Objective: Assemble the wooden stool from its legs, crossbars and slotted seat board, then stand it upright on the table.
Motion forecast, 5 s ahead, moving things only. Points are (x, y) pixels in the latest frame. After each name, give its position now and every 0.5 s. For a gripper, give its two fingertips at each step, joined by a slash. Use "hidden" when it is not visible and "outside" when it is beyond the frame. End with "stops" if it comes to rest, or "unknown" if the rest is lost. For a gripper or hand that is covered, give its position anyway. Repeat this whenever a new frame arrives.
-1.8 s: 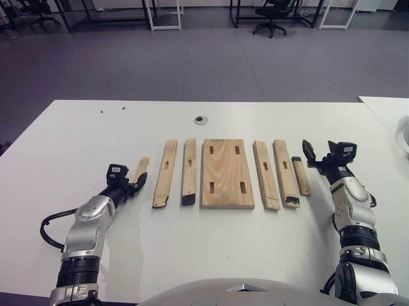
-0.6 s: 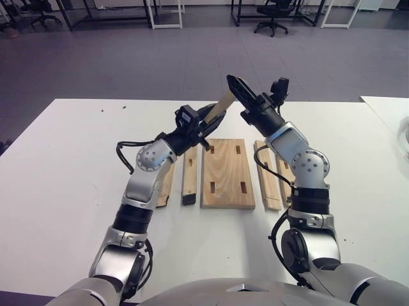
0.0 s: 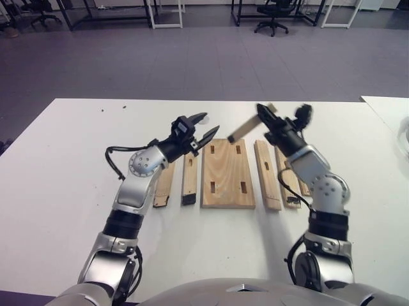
slotted wooden seat board: (226, 173) (226, 173) (226, 173) (226, 173) (226, 173) (226, 173) (226, 173) (224, 173) (220, 174) (215, 173) (218, 174)
short wooden crossbar: (252, 123) (284, 151) (277, 152) (278, 153) (278, 153) (262, 133) (240, 124) (218, 139) (200, 153) (216, 164) (222, 166)
wooden stool leg: (267, 175) (267, 175) (271, 174) (272, 174) (272, 175) (247, 151) (218, 138) (192, 149) (170, 158) (183, 152) (188, 156)
wooden stool leg with black tape: (286, 173) (286, 173) (288, 173) (292, 173) (295, 173) stops
left gripper: (207, 113)/(219, 126) (180, 117)/(198, 127) (176, 115)/(194, 126) (177, 117)/(195, 126) (178, 118)/(195, 127) (200, 108)/(212, 109) (207, 107)/(214, 103) (181, 124)/(188, 120) (160, 138)/(168, 134) (177, 133)/(192, 132) (175, 147)/(189, 148)
right gripper: (258, 104)/(266, 107) (289, 135)/(297, 138) (275, 136)/(282, 136) (271, 155)/(282, 152) (266, 173)/(282, 168) (242, 159)/(258, 149) (229, 155)/(244, 141) (240, 176)/(252, 161) (244, 194)/(254, 178) (231, 191)/(240, 175) (241, 179)/(253, 165)

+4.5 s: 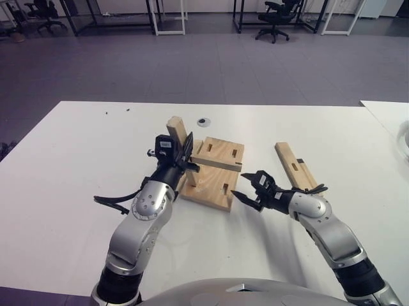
slotted wooden seat board: (215, 173) (218, 174) (222, 175) (225, 176) (225, 176) (225, 176) (225, 176) (235, 174) (238, 171) (237, 170) (234, 168)
short wooden crossbar: (216, 164) (222, 166) (227, 168) (232, 170) (232, 170) (232, 170) (232, 170) (249, 166) (257, 163) (250, 162) (244, 161)
wooden stool leg: (183, 152) (188, 156) (193, 160) (196, 164) (196, 164) (196, 164) (196, 164) (214, 164) (224, 162) (222, 160) (215, 158)
wooden stool leg with black tip: (184, 170) (184, 169) (183, 168) (186, 149) (214, 90) (238, 88) (273, 139) (295, 163) (292, 155) (285, 153) (278, 154)
left gripper: (177, 133)/(192, 132) (175, 147)/(189, 148) (172, 161)/(187, 164) (173, 157)/(188, 162) (192, 105)/(209, 114) (206, 103)/(220, 117) (188, 140)/(204, 156) (187, 158)/(206, 174) (197, 112)/(224, 128) (211, 104)/(240, 118) (211, 68)/(243, 88)
right gripper: (231, 191)/(240, 175) (241, 179)/(253, 165) (252, 167)/(266, 156) (259, 141)/(274, 133) (243, 64)/(254, 64) (244, 48)/(254, 51) (283, 110)/(292, 113) (299, 137)/(309, 139) (282, 138)/(296, 137) (263, 146)/(283, 142) (275, 91)/(295, 82)

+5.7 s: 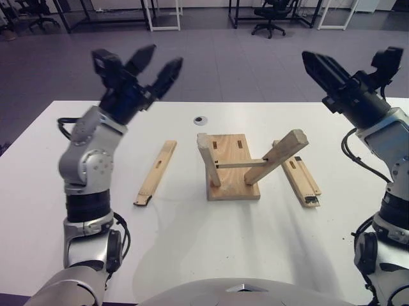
slotted wooden seat board: (231, 166) (226, 200) (225, 190) (232, 188) (220, 183) stops
short wooden crossbar: (241, 163) (199, 193) (194, 150) (203, 145) (223, 129) stops
wooden stool leg: (209, 160) (177, 166) (202, 128) (215, 125) (250, 125) stops
wooden stool leg with black tip: (276, 157) (219, 220) (176, 166) (183, 158) (197, 124) stops
wooden stool leg with black tape: (296, 173) (296, 173) (296, 173) (296, 173) (296, 173) (294, 174) (292, 174) (289, 175) stops
short wooden crossbar: (309, 176) (309, 176) (309, 176) (309, 176) (309, 176) (308, 176) (308, 176) (307, 177) (290, 84) (249, 69) (226, 70)
left gripper: (155, 45)/(182, 58) (161, 194)/(169, 221) (181, 150)/(191, 166) (174, 179)/(181, 205) (186, 157)/(199, 168) (187, 156)/(202, 169) (188, 155)/(205, 169) (189, 154)/(208, 170) (225, 59)/(234, 60) (230, 51)/(237, 49) (221, 54)/(228, 52)
right gripper: (302, 52)/(317, 54) (240, 171)/(249, 157) (270, 191)/(275, 174) (244, 165)/(251, 150) (254, 156)/(270, 145) (269, 163)/(284, 155) (283, 169)/(299, 164) (298, 176)/(313, 173) (284, 94)/(301, 85) (245, 81)/(261, 68) (227, 91)/(244, 74)

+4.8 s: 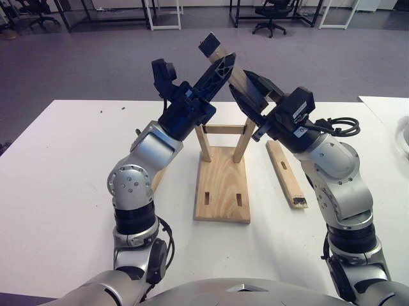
wooden stool leg: (157, 172) (157, 172) (157, 172) (156, 171) (154, 171) (153, 170) (148, 166) (139, 45) (207, 62) (275, 171) (298, 170)
short wooden crossbar: (233, 71) (217, 68) (146, 149) (146, 149) (146, 149) (146, 149) (139, 149) (91, 40) (170, 58) (256, 164) (273, 161)
left gripper: (228, 55)/(235, 54) (212, 51)/(218, 48) (141, 140)/(148, 139) (141, 151)/(151, 151) (142, 162)/(155, 164) (143, 173)/(159, 176) (135, 177)/(151, 180) (125, 83)/(150, 85) (175, 93)/(197, 104) (186, 147)/(205, 164) (182, 185)/(203, 196)
right gripper: (229, 85)/(244, 70) (224, 101)/(243, 80) (277, 132)/(294, 122) (274, 139)/(291, 129) (272, 145)/(288, 136) (269, 152)/(285, 143) (265, 157)/(281, 148) (254, 34)/(270, 32) (246, 21)/(260, 22) (292, 136)/(302, 140) (316, 138)/(324, 142)

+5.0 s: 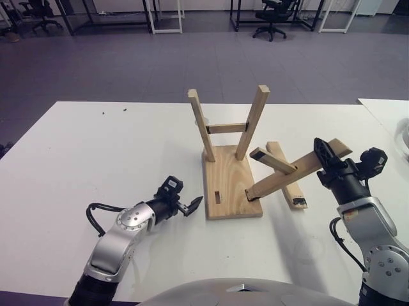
slotted wooden seat board: (230, 182) (243, 177) (240, 176) (238, 176) (238, 176) (238, 176) (238, 176) (238, 176) (238, 176) (228, 174) (219, 172)
short wooden crossbar: (227, 128) (237, 124) (234, 124) (231, 123) (231, 123) (231, 123) (231, 123) (231, 123) (231, 123) (228, 121) (225, 120)
wooden stool leg: (252, 122) (260, 117) (258, 117) (256, 116) (256, 116) (256, 116) (256, 116) (256, 116) (256, 116) (252, 117) (250, 117)
wooden stool leg with black tip: (202, 126) (213, 124) (210, 123) (207, 122) (207, 122) (207, 122) (207, 122) (207, 122) (207, 122) (204, 118) (201, 114)
wooden stool leg: (298, 170) (291, 159) (287, 159) (284, 159) (284, 159) (284, 159) (284, 159) (284, 159) (284, 159) (267, 159) (251, 160)
wooden stool leg with black tape: (286, 174) (286, 174) (286, 174) (292, 156) (319, 64) (278, 29) (235, 38) (201, 58) (175, 139) (169, 158) (170, 157)
short wooden crossbar: (273, 161) (256, 168) (251, 168) (248, 168) (248, 168) (248, 168) (248, 168) (248, 168) (248, 168) (232, 164) (216, 160)
left gripper: (182, 185)/(203, 196) (182, 159)/(204, 170) (180, 153)/(202, 163) (177, 132)/(200, 140) (173, 55)/(199, 52) (189, 9)/(209, 7) (200, 0)/(215, 0) (175, 8)/(185, 5) (155, 109)/(163, 104) (153, 134)/(161, 129) (158, 135)/(167, 131)
right gripper: (316, 138)/(324, 142) (287, 129)/(298, 128) (284, 149)/(300, 147) (287, 151)/(306, 148) (311, 83)/(335, 78) (275, 62)/(300, 46) (240, 73)/(263, 49) (233, 79)/(261, 44) (272, 155)/(294, 140) (264, 183)/(281, 171) (246, 189)/(261, 175)

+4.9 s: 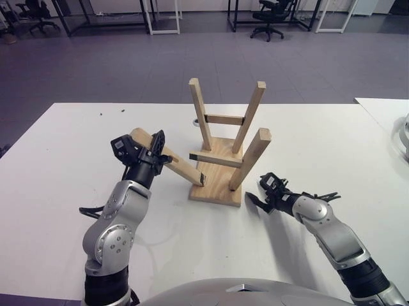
slotted wooden seat board: (219, 171) (220, 172) (222, 172) (224, 173) (223, 177) (218, 188) (214, 198) (215, 197) (222, 185) (241, 196) (294, 214)
short wooden crossbar: (224, 120) (227, 120) (228, 120) (229, 120) (230, 125) (234, 136) (237, 146) (246, 154) (259, 155) (270, 159) (296, 163)
wooden stool leg: (249, 117) (252, 118) (254, 118) (254, 118) (256, 124) (260, 138) (264, 152) (270, 165) (276, 171) (285, 164) (312, 151)
wooden stool leg with black tip: (201, 114) (203, 114) (205, 115) (205, 115) (207, 118) (211, 125) (215, 132) (231, 134) (253, 131) (263, 151) (288, 180)
wooden stool leg: (251, 159) (252, 160) (256, 161) (261, 162) (254, 169) (237, 187) (220, 204) (199, 201) (184, 179) (201, 171) (245, 169)
wooden stool leg with black tape: (168, 157) (180, 154) (189, 153) (192, 156) (188, 158) (177, 163) (167, 168) (170, 157) (186, 135) (201, 155) (236, 193)
short wooden crossbar: (216, 159) (218, 161) (221, 162) (225, 165) (220, 170) (207, 179) (193, 189) (185, 179) (188, 155) (203, 163) (239, 179)
left gripper: (154, 135)/(162, 130) (172, 135)/(186, 134) (181, 123)/(201, 126) (182, 103)/(203, 108) (182, 112)/(197, 120) (170, 147)/(185, 158) (159, 182)/(172, 195) (152, 188)/(166, 199) (156, 176)/(172, 183) (163, 188)/(179, 198) (161, 186)/(172, 205)
right gripper: (245, 192)/(260, 178) (249, 177)/(266, 161) (263, 142)/(284, 129) (270, 105)/(295, 97) (258, 118)/(280, 108) (265, 147)/(283, 136) (271, 175)/(285, 164) (271, 188)/(284, 177) (267, 188)/(282, 177) (271, 194)/(287, 179) (305, 166)/(323, 147)

